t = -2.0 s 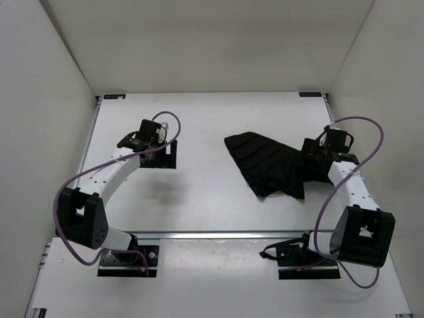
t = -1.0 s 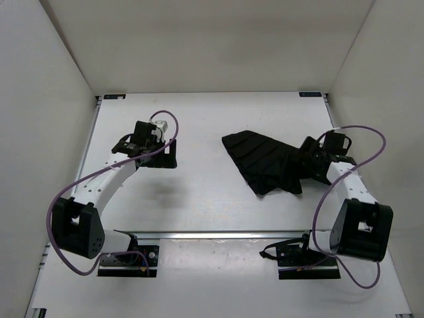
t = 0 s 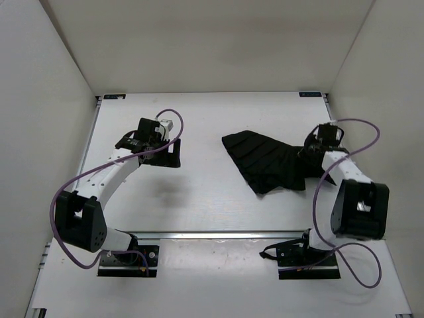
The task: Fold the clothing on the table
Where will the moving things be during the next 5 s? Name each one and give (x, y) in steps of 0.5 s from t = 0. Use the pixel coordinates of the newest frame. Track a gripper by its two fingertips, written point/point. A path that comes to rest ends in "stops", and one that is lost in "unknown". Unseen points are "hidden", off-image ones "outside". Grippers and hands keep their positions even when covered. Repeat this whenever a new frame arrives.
black pleated skirt: (270, 162) (250, 170) (229, 179) (221, 182) (222, 181) (223, 181) (223, 180) (223, 180) (222, 179) (219, 177) (218, 177)
robot's left gripper: (159, 163)/(180, 165) (146, 135)/(167, 134) (150, 112)/(172, 112) (170, 159)/(189, 159) (183, 191)/(202, 194) (184, 220)/(200, 216) (186, 220)/(202, 214) (187, 216)/(203, 211) (188, 217)/(205, 213) (192, 222)/(207, 217) (197, 227)/(207, 223)
robot's right gripper: (298, 155)/(298, 155) (235, 74)/(235, 74) (270, 138)/(270, 138) (272, 166)/(278, 168) (279, 162)/(294, 168) (272, 193)/(284, 198) (274, 204)/(286, 208) (278, 202)/(288, 206) (279, 205)/(279, 205) (268, 205)/(268, 205) (272, 203)/(272, 203)

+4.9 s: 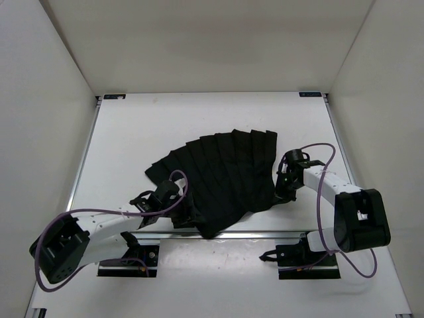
black pleated skirt: (218, 177) (218, 177) (230, 141) (232, 137) (225, 153) (220, 165) (218, 168) (218, 168) (218, 164) (217, 159) (217, 158)
robot's left gripper: (195, 226)/(208, 222) (199, 224)/(199, 224) (191, 134)/(191, 134) (160, 106)/(160, 106) (178, 139)/(178, 139) (178, 134)/(195, 127) (182, 122)/(189, 121) (195, 125)/(196, 124) (195, 123)/(195, 123) (182, 122)/(198, 118) (170, 114)/(186, 111)
robot's right gripper: (272, 203)/(272, 203) (274, 201)/(274, 201) (279, 127)/(279, 127) (302, 106)/(302, 106) (270, 125)/(270, 125) (248, 119)/(254, 119) (265, 121)/(266, 121) (240, 123)/(240, 123) (250, 121)/(250, 121) (251, 115)/(259, 116) (242, 106)/(252, 105)

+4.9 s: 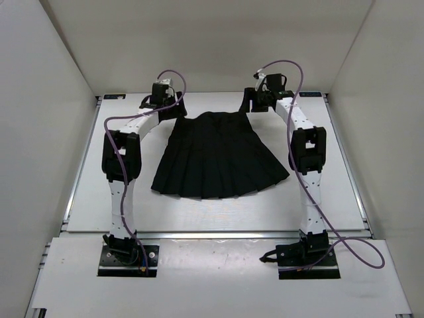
black pleated skirt: (217, 158) (217, 158) (217, 158) (217, 158) (222, 146) (229, 133) (224, 133) (212, 155) (207, 190) (203, 195) (203, 195)
robot's left gripper: (170, 115)/(186, 112) (172, 115)/(187, 113) (173, 116)/(186, 113) (173, 120)/(185, 117) (178, 121)/(183, 119) (183, 120)/(184, 119) (175, 64)/(177, 64) (173, 168)/(174, 168) (164, 175)/(166, 175) (156, 189)/(166, 186) (150, 167)/(170, 164)
robot's right gripper: (241, 110)/(250, 110) (246, 113)/(255, 112) (242, 113)/(251, 112) (241, 113)/(249, 113) (245, 114)/(246, 114) (251, 106)/(251, 106) (270, 59)/(270, 59) (257, 166)/(257, 166) (243, 159)/(243, 159) (243, 167)/(245, 167) (250, 158)/(268, 155)

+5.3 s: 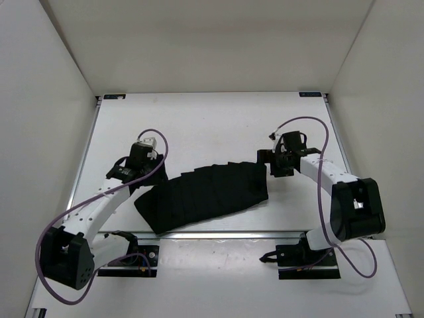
black pleated skirt: (203, 195) (201, 195) (211, 190) (221, 185) (226, 182) (230, 165) (231, 160) (228, 163) (225, 165) stops
robot's left gripper: (153, 180)/(168, 178) (161, 194)/(162, 194) (159, 195)/(167, 194) (174, 183)/(178, 183) (186, 187)/(186, 187) (200, 170)/(200, 170) (216, 167)/(216, 167) (216, 169)/(216, 169) (212, 173)/(212, 173) (187, 155)/(192, 153) (208, 174)/(209, 174)
robot's right gripper: (255, 177)/(273, 175) (244, 182)/(258, 179) (251, 179)/(251, 179) (272, 178)/(272, 178) (277, 185)/(277, 185) (270, 144)/(270, 144) (229, 141)/(229, 141) (212, 154)/(212, 154) (206, 167)/(212, 167) (229, 139)/(229, 139) (231, 170)/(231, 170)

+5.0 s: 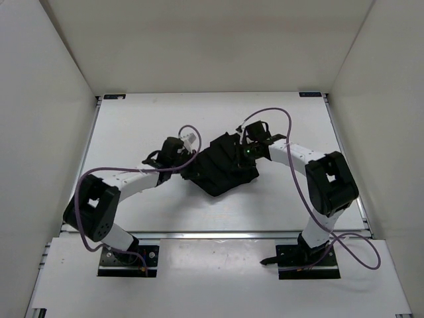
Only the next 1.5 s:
robot's left gripper: (208, 174)/(209, 174) (194, 158)/(209, 155) (156, 170)/(178, 172) (156, 179)/(177, 182)
robot's right gripper: (231, 170)/(231, 170) (235, 139)/(245, 138) (264, 155)/(276, 154) (275, 171)/(287, 172)

